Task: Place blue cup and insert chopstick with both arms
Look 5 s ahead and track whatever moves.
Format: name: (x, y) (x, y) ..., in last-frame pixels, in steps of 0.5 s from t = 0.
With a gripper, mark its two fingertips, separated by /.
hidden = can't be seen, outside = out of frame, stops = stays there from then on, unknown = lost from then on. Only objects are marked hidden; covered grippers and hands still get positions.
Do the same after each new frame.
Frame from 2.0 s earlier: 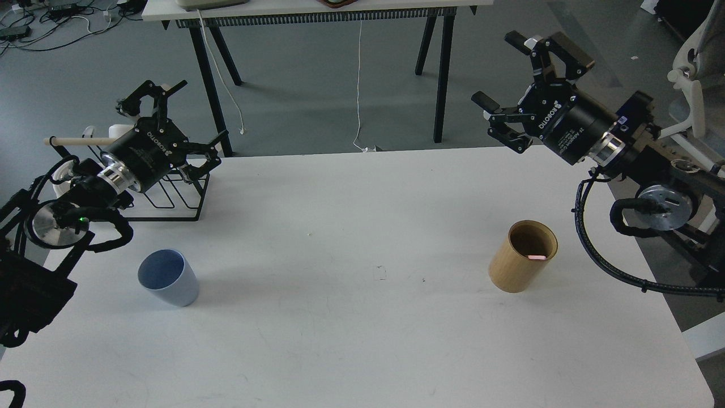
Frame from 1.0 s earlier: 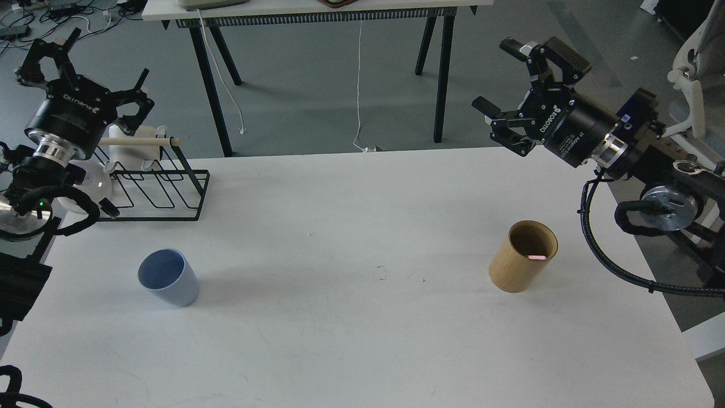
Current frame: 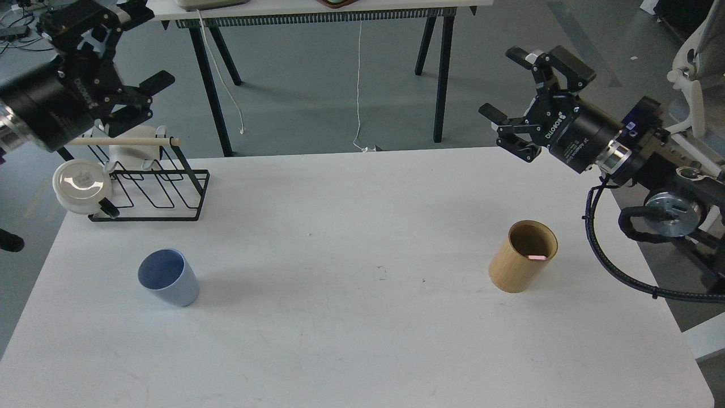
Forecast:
blue cup: (169, 278) (169, 278) (169, 278) (169, 278) (169, 278) (168, 278) (168, 279) (198, 255) (356, 235) (372, 255) (379, 264)
robot's left gripper: (157, 24)/(174, 80) (195, 123)/(180, 136) (183, 234)/(152, 218) (163, 245)/(131, 231) (159, 261)/(130, 249) (155, 263)/(138, 256) (149, 262)/(146, 260) (183, 229)/(181, 228) (355, 217)/(354, 215) (370, 236)/(370, 234) (381, 248)/(379, 241)
robot's right gripper: (508, 51)/(482, 104) (513, 52)/(486, 105) (510, 57)/(485, 109) (512, 60)/(487, 112) (512, 65)/(487, 116) (513, 67)/(487, 118) (513, 71)/(488, 122) (531, 56)/(503, 107) (665, 13)/(622, 65) (689, 24)/(647, 75) (685, 26)/(644, 77)

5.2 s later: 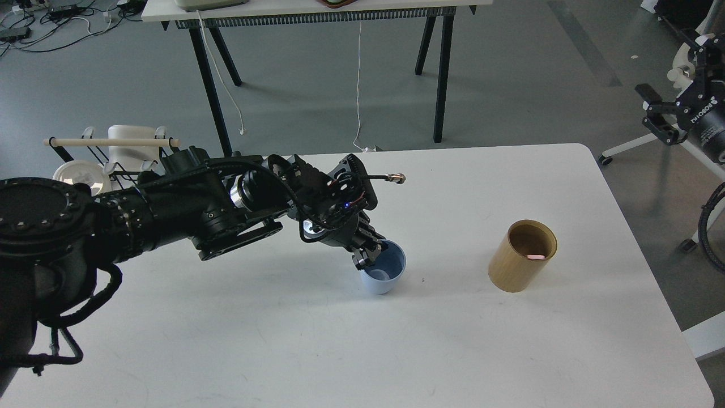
robot's left gripper: (383, 249)/(380, 239) (402, 229)/(385, 212) (411, 109)/(397, 119) (392, 90)/(382, 105) (385, 93)/(375, 108) (382, 102)/(372, 117) (378, 107)/(368, 122) (375, 113)/(365, 128) (374, 116)/(364, 130) (371, 118)/(362, 132) (369, 121)/(360, 136)
robot's right gripper: (682, 32)/(642, 82) (694, 22)/(649, 74) (671, 19)/(646, 70) (583, 167)/(615, 157) (589, 236)/(621, 202) (573, 275)/(597, 231) (542, 273)/(562, 233) (524, 272)/(539, 242) (521, 258)/(531, 241) (523, 254)/(530, 242) (528, 250)/(533, 243)

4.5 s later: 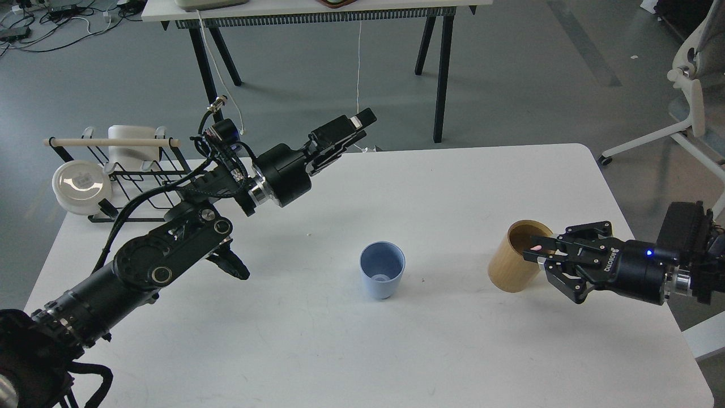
pink chopstick: (523, 257) (524, 254) (526, 250) (532, 242) (536, 236) (542, 229) (544, 210) (534, 177) (470, 182) (416, 200) (401, 221)
robot's left gripper: (371, 119)/(361, 133) (369, 121)/(360, 136) (368, 123)/(359, 138) (369, 125)/(359, 139) (369, 126)/(359, 141) (367, 128)/(357, 142) (367, 133)/(357, 148) (357, 139)/(347, 154) (355, 143)/(345, 159) (347, 145)/(337, 161) (347, 148)/(337, 164)
robot's right gripper: (523, 253)/(530, 241) (528, 250)/(533, 243) (535, 241)/(538, 235) (544, 223)/(548, 218) (553, 214)/(554, 212) (559, 207)/(560, 207) (560, 186)/(560, 186) (556, 152)/(556, 152) (506, 133)/(506, 133) (420, 173)/(420, 173) (410, 191)/(411, 189)

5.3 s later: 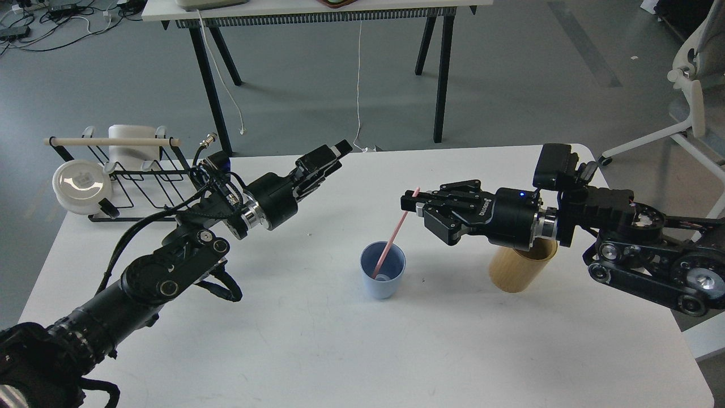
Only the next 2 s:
pink chopstick: (395, 235) (404, 246) stops
robot's left gripper: (348, 148)/(338, 164) (347, 146)/(337, 162) (326, 95)/(325, 117) (308, 70)/(309, 94) (299, 112)/(301, 135)
robot's right gripper: (397, 212)/(414, 191) (405, 173)/(429, 150) (537, 15)/(526, 59) (535, 68)/(501, 121) (533, 60)/(495, 115)

